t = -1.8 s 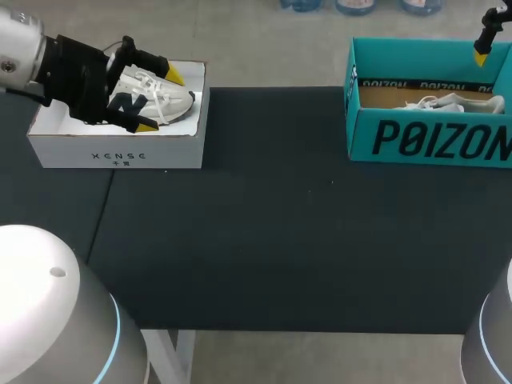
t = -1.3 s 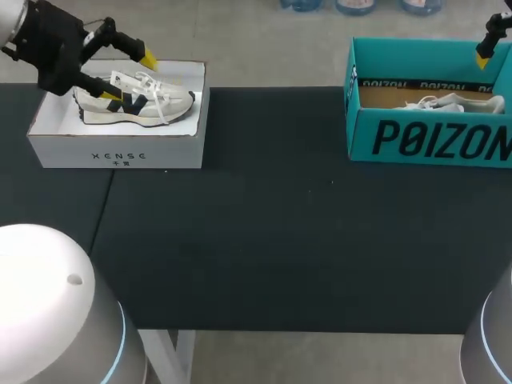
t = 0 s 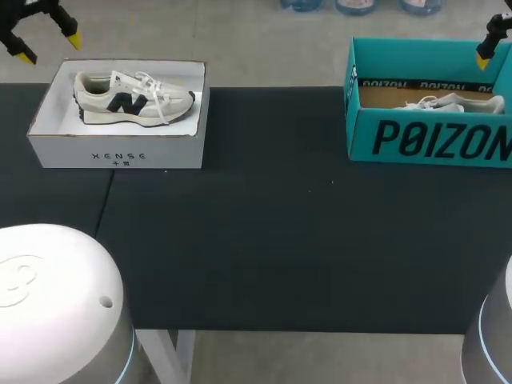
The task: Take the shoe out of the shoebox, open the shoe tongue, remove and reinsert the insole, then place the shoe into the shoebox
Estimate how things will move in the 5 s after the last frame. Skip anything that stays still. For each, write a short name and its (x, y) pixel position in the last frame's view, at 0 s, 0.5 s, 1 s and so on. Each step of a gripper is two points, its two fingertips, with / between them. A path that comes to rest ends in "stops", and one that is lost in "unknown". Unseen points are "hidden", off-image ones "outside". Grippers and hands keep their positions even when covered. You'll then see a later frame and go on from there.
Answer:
white sneaker with black logo: (133, 99) (133, 99) (133, 99) (133, 99) (133, 99) (133, 99) (133, 99) (133, 99) (133, 103) (128, 85) (131, 62)
robot's left gripper: (79, 47)/(40, 61) (61, 66)/(19, 67) (61, 61)/(20, 62) (48, 74)/(9, 68) (72, 76)/(38, 71) (88, 75)/(62, 71) (88, 85)/(68, 82) (90, 94)/(69, 92) (90, 104)/(75, 103) (80, 97)/(76, 97) (74, 63)/(69, 63)

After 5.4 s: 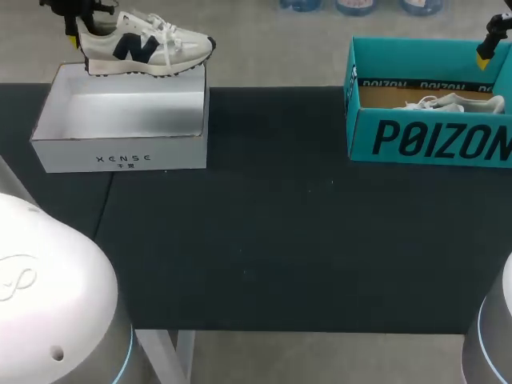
white sneaker with black logo: (144, 45) (145, 58) (169, 73) (220, 100) (259, 138) (276, 181) (271, 194) (271, 203) (271, 210) stops
black insole: hidden hidden hidden hidden (266, 150) (276, 183) (272, 198) (272, 207) (272, 214) stops
robot's left gripper: (85, 48)/(79, 48) (82, 65)/(76, 65) (100, 74)/(94, 73) (148, 97)/(142, 97) (187, 136)/(181, 137) (206, 175)/(200, 175) (203, 194)/(197, 194) (199, 208)/(193, 208) (215, 209)/(199, 210) (225, 167)/(186, 176) (219, 148)/(178, 160)

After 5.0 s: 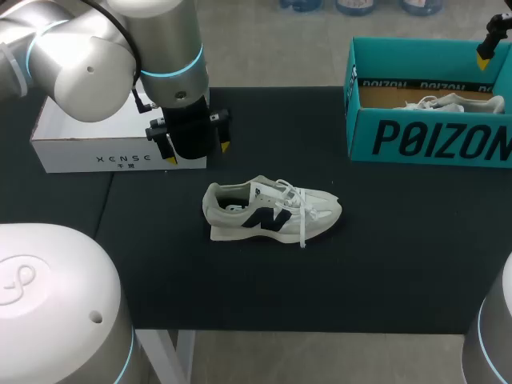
robot's left gripper: (219, 148)/(178, 160) (210, 165)/(176, 189) (202, 164)/(181, 198) (192, 167)/(181, 204) (186, 175)/(180, 212) (182, 175)/(183, 205) (197, 192)/(200, 221) (206, 198)/(209, 227) (215, 198)/(216, 227) (225, 200)/(223, 228) (227, 201)/(225, 225)

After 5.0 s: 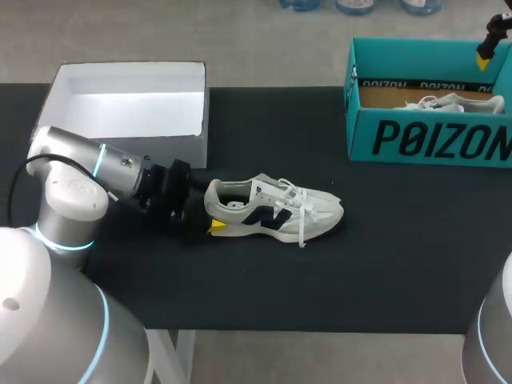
robot's right gripper: (481, 68)/outside (481, 68)/outside (472, 68)/(510, 65) (413, 104)/(454, 110) (361, 150)/(401, 155) (359, 151)/(399, 158) (315, 160)/(358, 171) (271, 181)/(315, 185) (244, 190)/(286, 193) (242, 190)/(276, 190) (263, 188)/(268, 188)

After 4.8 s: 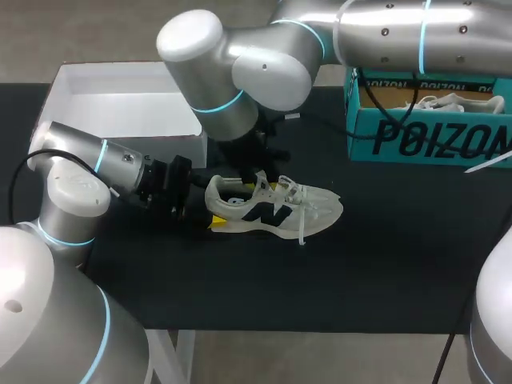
robot's right gripper: (257, 189)/(273, 189) (277, 182)/(279, 182) (313, 183)/(315, 183) (319, 195)/(323, 195) (287, 172)/(321, 170) (264, 179)/(303, 159) (266, 199)/(289, 167) (252, 187)/(254, 179) (252, 185)/(252, 185) (258, 182)/(258, 182) (258, 185)/(258, 185)

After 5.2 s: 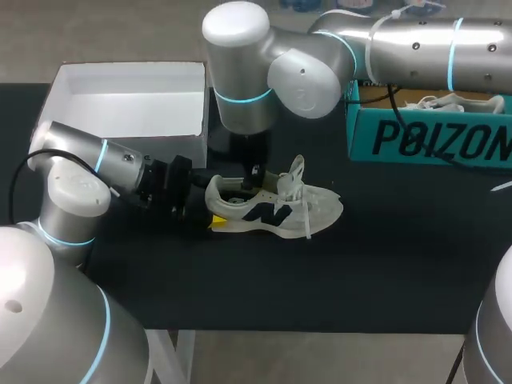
black insole: (274, 210) (274, 210) (274, 210) (274, 210) (274, 211) (274, 214) (274, 212) (276, 205) (270, 194) (256, 165) (249, 118)
robot's right gripper: (259, 191)/(259, 190) (266, 206)/(266, 205) (265, 203)/(266, 199) (266, 209)/(269, 202) (264, 215)/(268, 204) (266, 211)/(268, 208) (268, 210)/(268, 210) (274, 197)/(274, 196) (267, 183)/(268, 182) (252, 154)/(252, 153) (246, 101)/(247, 100)

